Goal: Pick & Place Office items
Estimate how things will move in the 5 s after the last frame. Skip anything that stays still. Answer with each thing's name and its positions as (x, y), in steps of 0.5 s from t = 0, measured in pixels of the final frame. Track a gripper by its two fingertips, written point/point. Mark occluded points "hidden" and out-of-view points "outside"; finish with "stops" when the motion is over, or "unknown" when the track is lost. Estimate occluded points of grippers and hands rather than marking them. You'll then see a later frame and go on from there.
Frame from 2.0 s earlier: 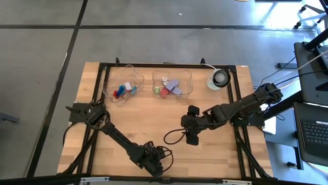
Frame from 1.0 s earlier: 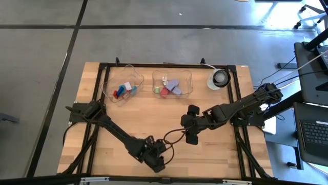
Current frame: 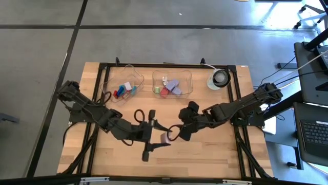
pink rectangular eraser: (166, 138) (162, 121) (161, 104) (159, 91) (156, 78) (159, 78) (159, 83) stops
robot's left gripper: (172, 134)/(170, 145) (167, 116)/(167, 125) (167, 100)/(167, 110) (162, 76)/(163, 86) (155, 69)/(157, 77) (160, 74)/(164, 80) (163, 81)/(166, 86) (162, 82)/(166, 87) (162, 80)/(166, 87) (151, 69)/(155, 78) (128, 67)/(132, 75)
robot's right gripper: (176, 125)/(179, 115) (172, 110)/(176, 102) (177, 95)/(181, 88) (175, 84)/(178, 78) (172, 78)/(177, 73) (165, 81)/(172, 76) (166, 78)/(173, 72) (167, 78)/(173, 71) (167, 79)/(173, 72) (169, 82)/(175, 73) (170, 87)/(175, 78)

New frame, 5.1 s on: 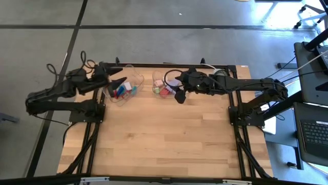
robot's left gripper: (124, 69)/(128, 77) (109, 68)/(111, 76) (115, 73)/(118, 81) (118, 76)/(120, 83) (117, 77)/(119, 84) (122, 80)/(123, 86) (125, 82)/(127, 87) stops
robot's right gripper: (170, 87)/(175, 79) (166, 92)/(170, 84) (167, 91)/(170, 84) (173, 89)/(174, 83) (182, 88)/(182, 83) (184, 90)/(185, 85) (185, 93)/(187, 89) (185, 95)/(187, 90) (186, 96)/(186, 90) (194, 96)/(194, 91) (200, 99)/(197, 92)

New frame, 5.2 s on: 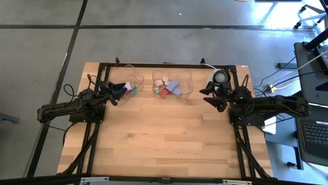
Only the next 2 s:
robot's right gripper: (203, 98)/(199, 91) (203, 84)/(202, 79) (205, 88)/(206, 82) (209, 89)/(211, 82) (208, 89)/(211, 83)

